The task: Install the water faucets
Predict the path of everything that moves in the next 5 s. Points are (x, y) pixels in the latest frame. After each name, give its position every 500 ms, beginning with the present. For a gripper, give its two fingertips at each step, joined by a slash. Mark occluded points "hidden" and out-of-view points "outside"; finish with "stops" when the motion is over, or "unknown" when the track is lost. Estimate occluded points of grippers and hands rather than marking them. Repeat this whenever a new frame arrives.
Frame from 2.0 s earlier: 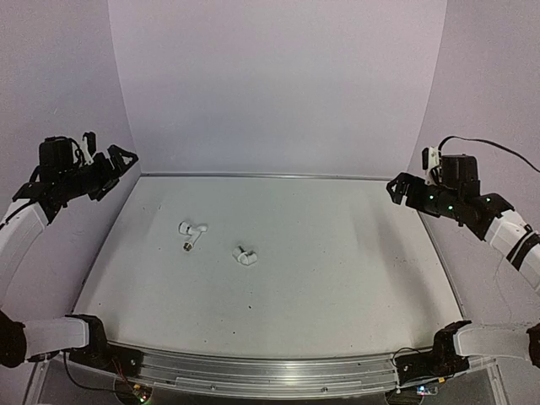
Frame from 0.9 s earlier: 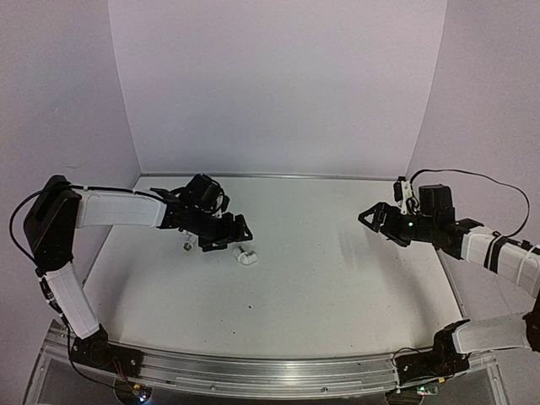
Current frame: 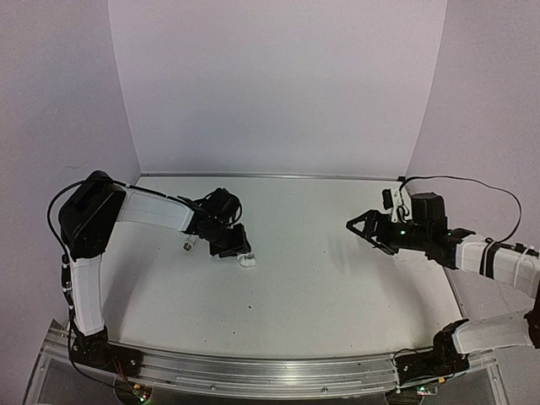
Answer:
white elbow pipe fitting: (245, 258) (254, 254) (265, 248) (270, 241) (285, 251) (330, 301) (332, 310) stops
robot's left gripper: (238, 253)/(248, 250) (248, 249)/(257, 243) (256, 240)/(264, 232) (261, 238)/(267, 229) (238, 238)/(256, 222) (203, 225)/(228, 219) (182, 228)/(209, 224) (173, 232)/(203, 227) (160, 243)/(188, 236) (178, 226)/(200, 220) (184, 228)/(194, 225)
robot's right gripper: (347, 225)/(365, 237) (288, 248)/(308, 253) (267, 248)/(282, 251) (263, 243)/(271, 245) (281, 259)/(291, 259) (331, 311)/(342, 306) (329, 318)/(342, 311) (315, 305)/(339, 291) (290, 255)/(318, 244) (298, 275)/(326, 265) (295, 265)/(323, 256)

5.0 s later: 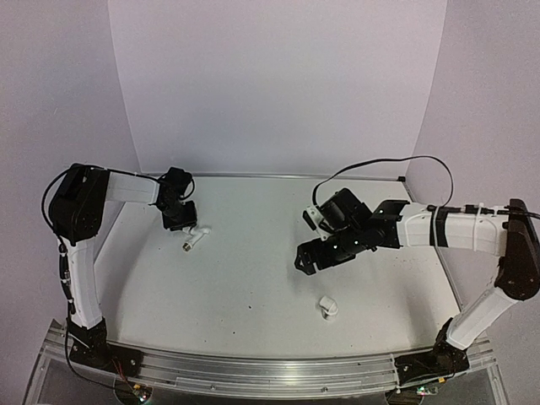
white plastic faucet: (194, 235) (222, 238) (247, 243) (254, 249) (256, 242) (254, 240) (245, 240) (223, 235) (218, 236) (218, 245) (243, 233)
robot's left gripper: (184, 228)/(194, 225) (198, 224)/(210, 220) (239, 230)/(250, 226) (245, 235)/(257, 231) (234, 231)/(257, 223) (239, 235)/(257, 224) (243, 227)/(251, 220) (211, 232)/(216, 221) (206, 238)/(211, 225) (205, 242)/(213, 219) (189, 213)/(213, 202)
robot's right gripper: (296, 265)/(324, 256) (277, 265)/(302, 262) (251, 250)/(265, 254) (253, 246)/(260, 249) (255, 240)/(258, 243) (255, 237)/(256, 239) (249, 233)/(256, 237) (225, 260)/(254, 247) (214, 253)/(235, 241) (223, 247)/(228, 244) (267, 229)/(269, 231)

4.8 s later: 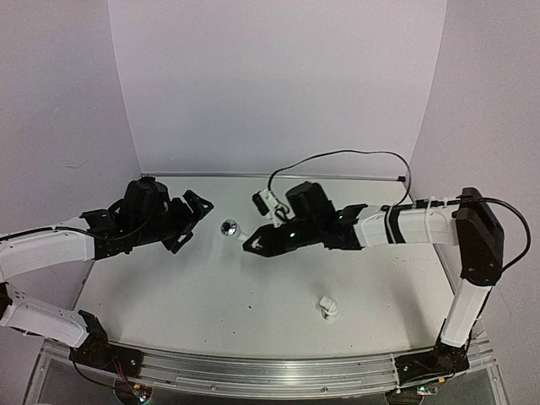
white plastic faucet: (236, 234) (256, 232) (255, 233) (252, 233) (251, 231) (243, 226) (224, 229) (216, 235) (215, 239) (211, 241) (210, 240)
robot's left gripper: (190, 233)/(211, 206) (215, 220)/(228, 232) (256, 233)/(253, 245) (265, 233)/(262, 242) (265, 233)/(263, 239) (260, 235)/(259, 240) (224, 229)/(231, 230) (217, 243)/(225, 244) (218, 249)/(226, 250) (212, 247)/(219, 248) (213, 248)/(220, 248)
robot's right gripper: (246, 247)/(249, 246) (269, 243)/(270, 247) (269, 247)/(270, 251) (268, 247)/(268, 252) (266, 245)/(266, 250) (264, 242)/(264, 250) (292, 276)/(319, 268) (326, 279)/(356, 261) (325, 300)/(352, 284) (319, 322)/(336, 306) (325, 313)/(332, 305)

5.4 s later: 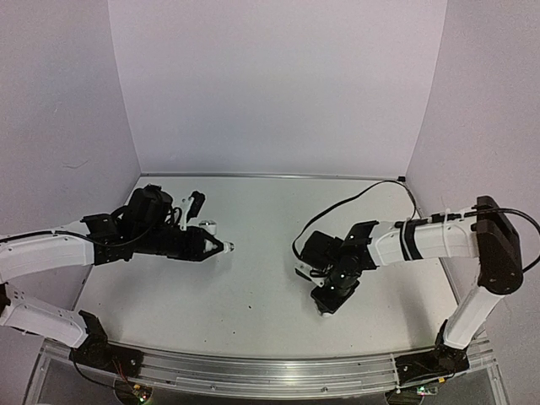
white plastic faucet: (210, 239) (208, 190) (209, 160) (207, 156) (209, 155) (210, 157) (207, 155) (204, 149) (215, 148) (232, 151) (235, 154)
white elbow pipe fitting: (326, 305) (291, 204) (279, 138) (266, 142) (264, 141) (262, 146) (257, 147) (254, 143) (258, 139) (263, 135) (267, 148)
robot's left gripper: (214, 247)/(221, 247) (218, 201)/(220, 197) (223, 163)/(220, 156) (220, 157)/(215, 150) (222, 157)/(217, 151) (225, 161)/(221, 154) (222, 159)/(220, 153) (217, 149)/(218, 149) (223, 146)/(227, 157) (237, 135)/(239, 148) (242, 134)/(247, 146)
robot's right gripper: (322, 309)/(330, 301) (292, 217)/(298, 213) (283, 142)/(280, 132) (270, 150)/(263, 143) (268, 149)/(261, 142) (267, 152)/(261, 146) (260, 156)/(256, 150) (253, 145)/(250, 146) (254, 137)/(251, 146) (261, 123)/(260, 137) (282, 132)/(284, 168)

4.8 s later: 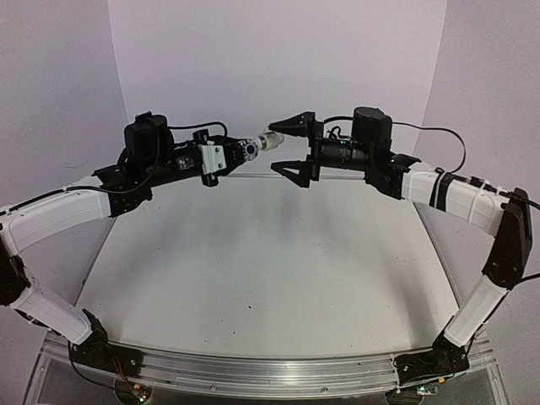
white plastic faucet: (242, 150) (223, 160) (216, 178) (215, 175) (210, 180) (207, 181) (217, 153) (231, 172) (234, 179) (228, 184) (230, 186)
white elbow pipe fitting: (271, 138) (261, 165) (259, 192) (259, 188) (259, 194) (260, 188) (264, 162) (275, 178) (278, 186) (273, 192) (273, 191)
robot's left gripper: (248, 141)/(251, 154) (221, 148)/(224, 147) (226, 182)/(226, 176) (225, 179)/(224, 173) (223, 181)/(220, 190) (222, 174)/(221, 189) (228, 149)/(228, 157) (243, 178)/(244, 170) (244, 184)/(245, 176) (249, 182)/(249, 177) (242, 182)/(241, 195)
robot's right gripper: (272, 127)/(274, 165) (305, 178)/(314, 164) (268, 203)/(267, 181) (251, 190)/(250, 186) (251, 188)/(249, 196) (251, 177)/(250, 192) (300, 147)/(309, 158) (294, 202)/(300, 179) (277, 197)/(277, 186) (274, 181)/(272, 182) (268, 177)/(265, 187)

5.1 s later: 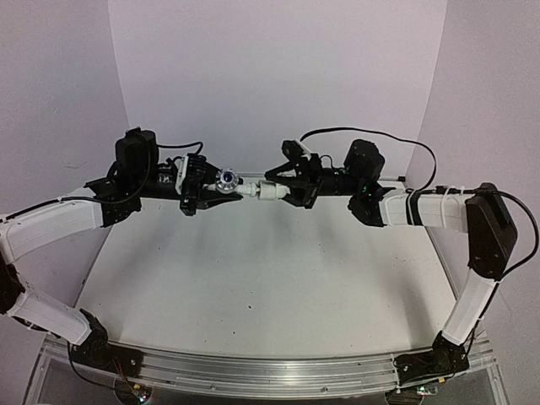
white plastic faucet: (230, 186) (225, 180) (233, 184) (243, 193) (244, 185) (241, 183) (237, 183) (241, 201) (244, 205) (234, 214) (235, 204)
white elbow pipe fitting: (273, 191) (271, 188) (273, 198) (284, 209) (286, 202) (283, 198) (279, 195) (283, 213) (284, 217) (275, 223) (273, 208)
robot's left gripper: (242, 182)/(241, 196) (242, 171)/(240, 177) (242, 187)/(243, 180) (253, 196)/(255, 190) (257, 190)/(258, 187) (246, 189)/(247, 202) (248, 189)/(251, 190) (251, 207)/(253, 204) (252, 210)/(254, 205) (243, 215)/(244, 226) (230, 192)/(235, 201)
robot's right gripper: (268, 176)/(265, 187) (294, 169)/(310, 175) (295, 205)/(304, 192) (276, 204)/(275, 202) (271, 208)/(271, 210) (266, 196)/(262, 211) (289, 214)/(289, 206) (277, 231)/(286, 210) (274, 225)/(276, 219) (266, 230)/(266, 234) (269, 204)/(264, 221)

